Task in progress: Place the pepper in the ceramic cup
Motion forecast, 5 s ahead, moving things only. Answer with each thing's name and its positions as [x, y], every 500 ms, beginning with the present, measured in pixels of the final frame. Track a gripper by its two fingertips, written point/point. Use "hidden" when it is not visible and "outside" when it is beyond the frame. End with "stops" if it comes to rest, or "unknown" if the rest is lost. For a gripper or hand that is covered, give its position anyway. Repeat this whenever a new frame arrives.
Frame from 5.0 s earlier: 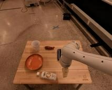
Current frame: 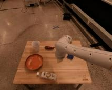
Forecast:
robot's right gripper: [58, 64]/[54, 58] [56, 59]/[53, 53] [55, 57]/[51, 52] [53, 54]/[50, 49] [51, 55]/[48, 49] [52, 53]/[48, 48] [51, 51]/[48, 46] [49, 51]/[45, 45] [48, 50]/[45, 45] [47, 49]/[44, 44] [45, 47]/[42, 42]

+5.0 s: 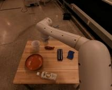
robot's right gripper: [45, 47]/[42, 42] [48, 47]/[45, 41] [46, 46]/[43, 41] [46, 46]/[43, 41] [47, 45]/[44, 40] [45, 47]/[42, 42] [44, 46]/[41, 41] [44, 47]/[41, 42] [44, 47]/[41, 43] [43, 48]/[41, 43] [42, 47]/[39, 42]

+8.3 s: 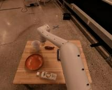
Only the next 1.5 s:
robot's right gripper: [41, 48]/[39, 42] [45, 50]/[42, 42] [48, 51]/[45, 43] [49, 51]/[47, 45]

